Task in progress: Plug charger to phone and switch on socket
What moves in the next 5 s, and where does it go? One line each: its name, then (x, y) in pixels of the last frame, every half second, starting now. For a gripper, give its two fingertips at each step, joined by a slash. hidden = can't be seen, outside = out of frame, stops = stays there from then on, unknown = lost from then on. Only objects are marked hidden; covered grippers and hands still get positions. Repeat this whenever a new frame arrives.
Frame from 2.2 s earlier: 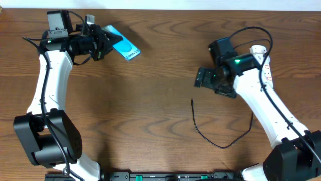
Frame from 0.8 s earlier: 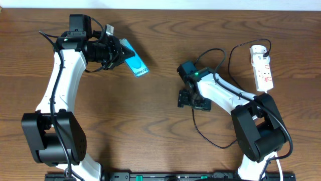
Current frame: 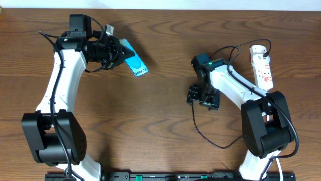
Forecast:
robot's right gripper: (191, 104)/(208, 109) (183, 105)/(200, 109) (182, 106)/(199, 110) (184, 106)/(195, 109) (185, 105)/(193, 107) (186, 106)/(192, 107) (187, 106)/(191, 107) stops

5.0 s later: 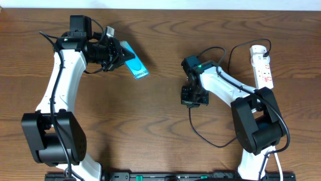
blue Galaxy phone: (133, 60) (131, 59) (129, 59) (130, 53) (132, 45) (134, 39) (135, 40) (135, 40) (132, 37) (128, 34) (126, 32)
black charger cable plug: (190, 102) (178, 96) (165, 91) (160, 86) (159, 80) (157, 72) (155, 67) (154, 64) (152, 61) (149, 57) (145, 57)
robot's left gripper: (133, 57)/(133, 56) (133, 57)/(133, 56) (128, 56)/(128, 55) (132, 50)/(133, 50) (134, 44)/(134, 44) (136, 35)/(136, 34) (136, 34)/(136, 33) (139, 38)/(139, 38) (129, 33)/(129, 33) (129, 30)/(129, 30) (128, 25)/(128, 25)
robot's right gripper: (189, 106)/(189, 106) (181, 95)/(181, 95) (164, 95)/(164, 95) (155, 93)/(155, 93) (155, 84)/(155, 84) (157, 77)/(157, 77) (155, 71)/(155, 71) (155, 71)/(155, 71) (150, 55)/(150, 55) (147, 56)/(147, 56) (147, 59)/(147, 59)

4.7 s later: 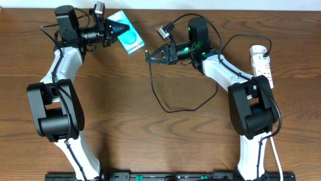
blue Galaxy phone: (126, 32) (126, 32) (125, 31) (128, 32) (133, 33) stops
black charger cable plug: (147, 55) (143, 58) (139, 61) (141, 60) (142, 59) (142, 59) (143, 58) (144, 57) stops
robot's left gripper: (128, 28)/(128, 27) (128, 25)/(128, 25) (128, 27)/(128, 26) (129, 27)/(129, 27) (136, 29)/(136, 28) stops
robot's right gripper: (147, 59)/(147, 59) (143, 63)/(143, 63) (140, 66)/(140, 66) (143, 64)/(143, 64) (143, 65)/(143, 65) (143, 64)/(143, 64) (144, 63)/(144, 63) stops

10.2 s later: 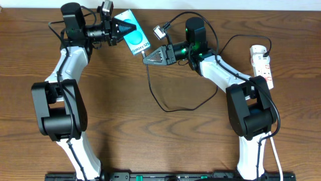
blue Galaxy phone: (132, 32) (134, 33) (136, 33) (137, 32) (137, 32) (138, 32) (140, 32) stops
black charger cable plug: (144, 56) (145, 56) (147, 57) (148, 56) (148, 56) (150, 55) (152, 56) stops
robot's left gripper: (136, 28)/(136, 28) (138, 29)/(138, 28) (140, 29)/(140, 28) (140, 29)/(140, 28) (140, 29)/(140, 28) (142, 28)/(142, 28) (144, 29)/(144, 28) stops
robot's right gripper: (144, 61)/(144, 61) (145, 62)/(145, 62) (148, 61)/(148, 61) (148, 61)/(148, 61) (149, 60)/(149, 60) (150, 60)/(150, 60) (152, 59)/(152, 59) stops

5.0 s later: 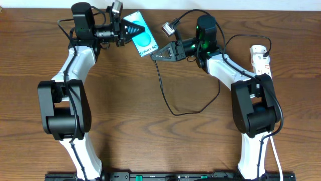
blue Galaxy phone: (141, 34) (145, 36) (145, 36) (142, 35) (138, 34) (134, 33) (134, 33) (134, 33) (132, 50) (129, 64) (127, 69)
black charger cable plug: (152, 57) (155, 60) (155, 60) (152, 59) (149, 58) (145, 57) (145, 57) (147, 53) (145, 68) (141, 80) (138, 86)
robot's left gripper: (145, 30)/(145, 30) (149, 32)/(149, 32) (149, 32)/(149, 32) (145, 31)/(145, 31) (139, 29)/(139, 29) (137, 29)/(137, 29) (137, 29)/(137, 29) (135, 29)/(135, 29) (133, 45)/(133, 45) (129, 62)/(129, 61) (126, 68)/(126, 67)
robot's right gripper: (154, 57)/(153, 57) (157, 55)/(156, 56) (158, 54)/(155, 56) (168, 46)/(166, 49) (176, 37)/(175, 44) (182, 35)/(186, 48) (188, 52)/(201, 64) (199, 48)/(217, 57) (201, 50)/(219, 59) (196, 53)/(215, 61) (190, 55)/(209, 61)

